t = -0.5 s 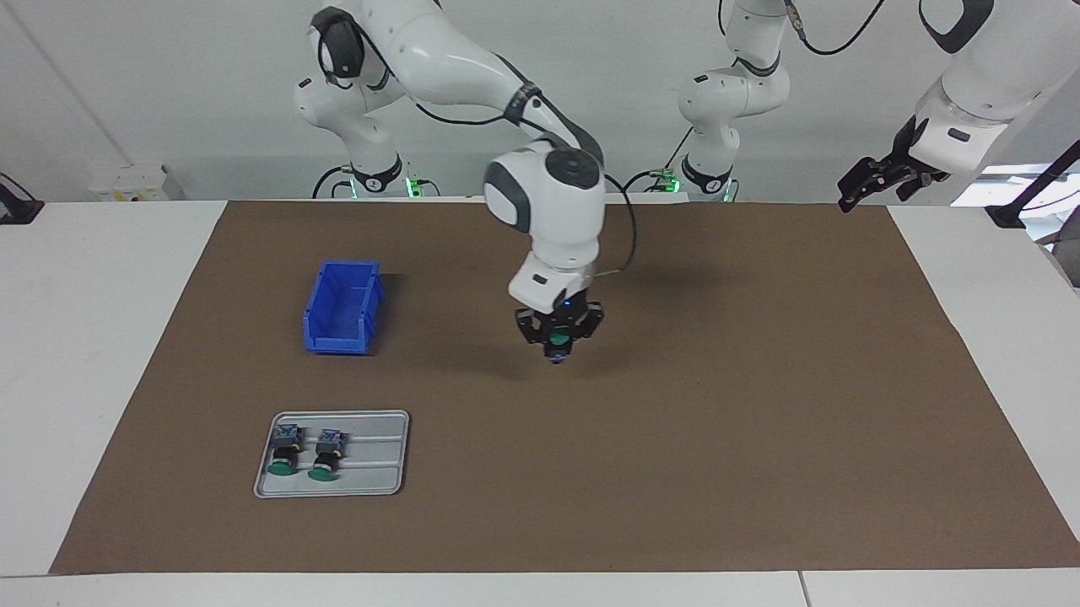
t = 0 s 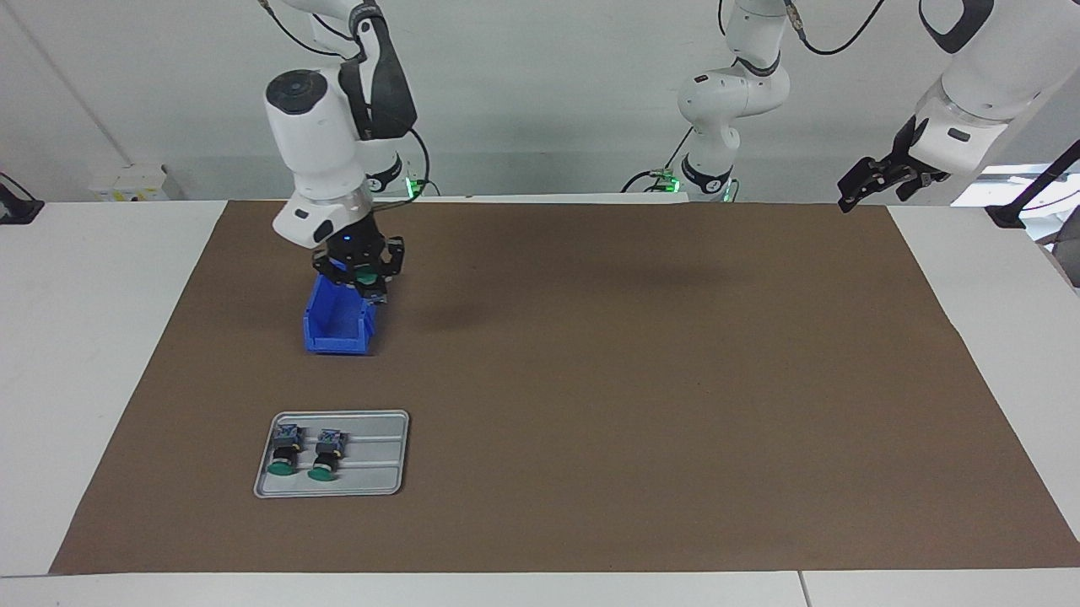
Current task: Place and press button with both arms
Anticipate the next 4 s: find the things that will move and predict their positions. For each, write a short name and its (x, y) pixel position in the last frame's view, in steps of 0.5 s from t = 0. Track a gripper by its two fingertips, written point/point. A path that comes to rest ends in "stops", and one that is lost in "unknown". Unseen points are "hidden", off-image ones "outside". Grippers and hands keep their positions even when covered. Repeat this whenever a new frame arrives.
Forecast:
green push button: (368, 285) (358, 295) (348, 305) (338, 315) stops
robot's right gripper: (363, 294)/(383, 291) (321, 292)/(339, 290) (330, 317)/(348, 316) (333, 319)/(350, 317) (330, 318)/(354, 316) (322, 315)/(352, 313) (274, 263)/(329, 258) (203, 188)/(267, 186) (193, 200)/(257, 200)

